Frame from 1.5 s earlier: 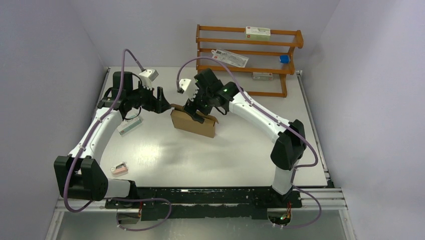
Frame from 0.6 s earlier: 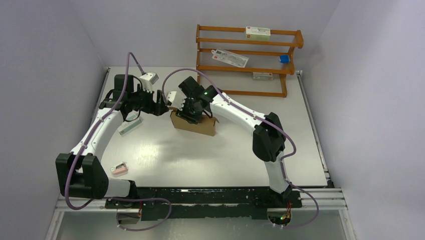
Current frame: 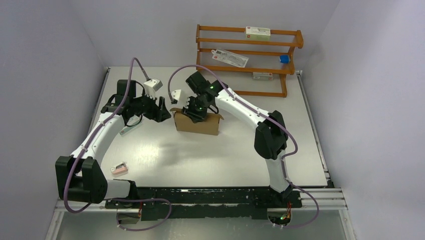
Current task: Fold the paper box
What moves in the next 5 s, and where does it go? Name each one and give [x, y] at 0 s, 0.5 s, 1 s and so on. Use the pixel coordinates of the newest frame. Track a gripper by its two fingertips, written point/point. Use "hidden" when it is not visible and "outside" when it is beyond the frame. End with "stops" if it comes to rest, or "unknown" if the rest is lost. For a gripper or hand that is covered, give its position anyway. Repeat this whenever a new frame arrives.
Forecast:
robot's left gripper: [161, 111]/[171, 116] [164, 110]/[173, 116] [162, 109]/[172, 115] [165, 109]/[175, 114] [169, 110]/[174, 114] [170, 112]/[173, 113] [172, 114]/[173, 114] stops
robot's right gripper: [194, 122]/[195, 117] [193, 125]/[194, 115] [201, 118]/[210, 105] [217, 114]/[225, 109] [218, 117]/[222, 114] [219, 117]/[220, 116] stops

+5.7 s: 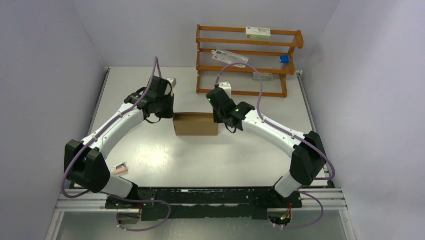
robot's right gripper: [218, 116]/[218, 116] [217, 117]/[219, 117] [213, 114]/[228, 116] [219, 110]/[231, 112] [221, 116]/[229, 114] [221, 114]/[225, 113] [222, 114]/[223, 114] stops

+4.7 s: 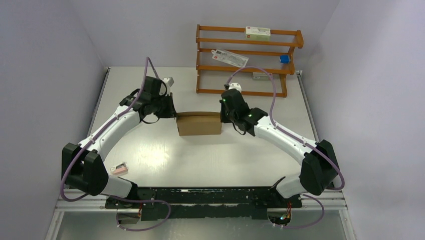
robot's right gripper: [222, 115]/[222, 115] [221, 116]/[221, 116] [219, 116]/[219, 116] [218, 116]/[219, 116] [217, 116]/[217, 116] [212, 120]/[218, 119] [216, 115]/[226, 119] [212, 115]/[218, 122] [214, 110]/[219, 119] [215, 114]/[218, 119] [215, 115]/[218, 119]

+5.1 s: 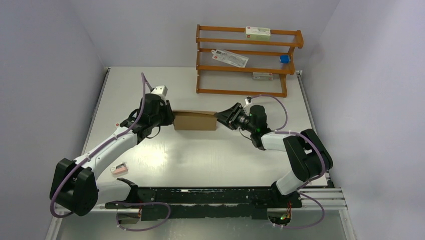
robot's left gripper: [171, 116]/[175, 116] [159, 119]/[171, 115] [166, 111]/[174, 104] [171, 110]/[174, 107] [170, 113]/[172, 111] [163, 126]/[168, 122] [166, 107]/[172, 101] [169, 108]/[172, 105] stops
robot's right gripper: [215, 115]/[218, 119] [215, 116]/[218, 119] [214, 116]/[217, 118] [214, 116]/[216, 118] [214, 116]/[216, 118] [213, 115]/[215, 116] [211, 114]/[214, 115] [210, 114]/[212, 115] [208, 113]/[213, 117] [215, 103]/[223, 108] [204, 106]/[213, 108]

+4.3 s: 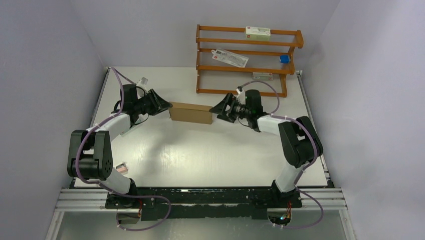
brown cardboard box: [191, 113] [191, 113] [192, 114] [192, 114] [192, 113] [192, 113] [194, 116] [194, 135] [203, 141] stops
robot's left gripper: [169, 108]/[172, 106] [169, 108]/[172, 106] [169, 108]/[172, 106] [170, 108]/[173, 106] [169, 108]/[173, 106] [169, 108]/[173, 106] [165, 112]/[171, 109] [139, 107]/[153, 104] [129, 119]/[149, 118] [121, 122]/[142, 120] [117, 123]/[138, 121]
robot's right gripper: [210, 110]/[217, 116] [209, 99]/[217, 101] [203, 110]/[210, 111] [204, 108]/[213, 108] [197, 102]/[207, 95] [187, 117]/[195, 106] [194, 118]/[196, 113] [197, 138]/[199, 131] [204, 159]/[207, 141] [203, 125]/[220, 112] [253, 105]/[275, 108]

